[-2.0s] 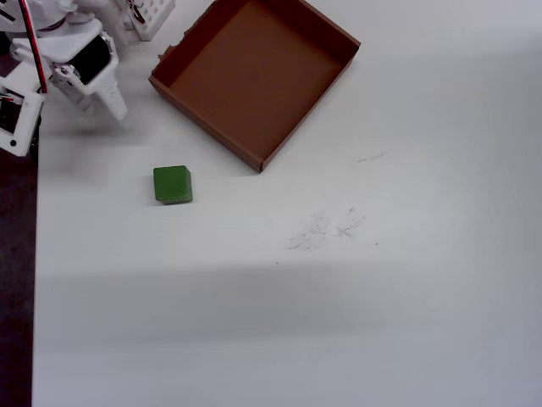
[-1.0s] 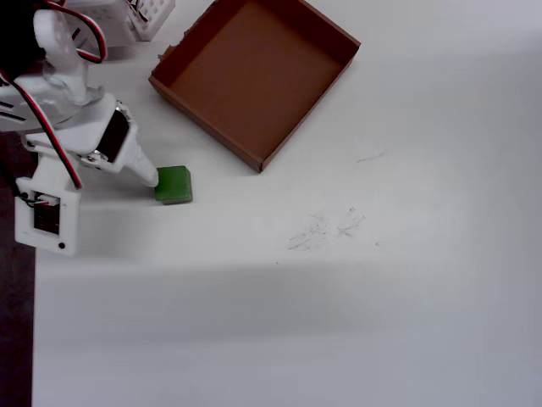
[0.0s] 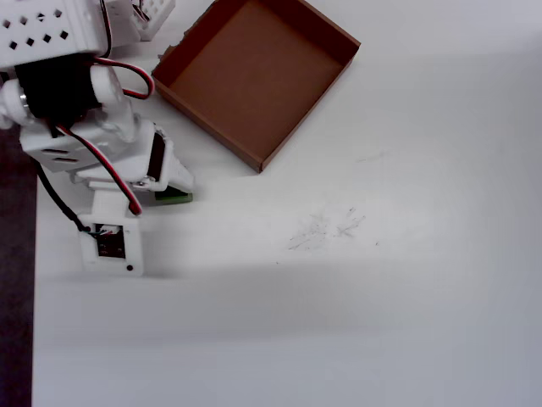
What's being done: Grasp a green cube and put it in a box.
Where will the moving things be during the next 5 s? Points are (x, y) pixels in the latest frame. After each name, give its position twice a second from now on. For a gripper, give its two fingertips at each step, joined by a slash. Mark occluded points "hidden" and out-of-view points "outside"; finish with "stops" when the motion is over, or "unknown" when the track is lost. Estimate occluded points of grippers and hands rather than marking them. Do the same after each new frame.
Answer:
green cube: (173, 185) (173, 185) (173, 185) (173, 185) hidden hidden hidden (273, 79) (276, 83) hidden (275, 84)
white robot gripper: (193, 187)/(147, 181) (199, 185)/(151, 182) (201, 184)/(153, 183) (202, 176)/(159, 178) (222, 146)/(181, 153) (242, 117)/(203, 128) (264, 89)/(227, 104) (290, 70)/(254, 88) (290, 76)/(252, 93) (274, 85)/(231, 103) (141, 161)/(107, 148)

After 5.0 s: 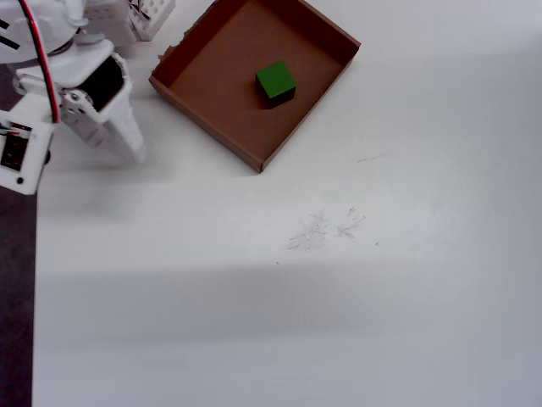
white robot gripper: (141, 161)/(107, 148) (135, 137)/(101, 123) stops

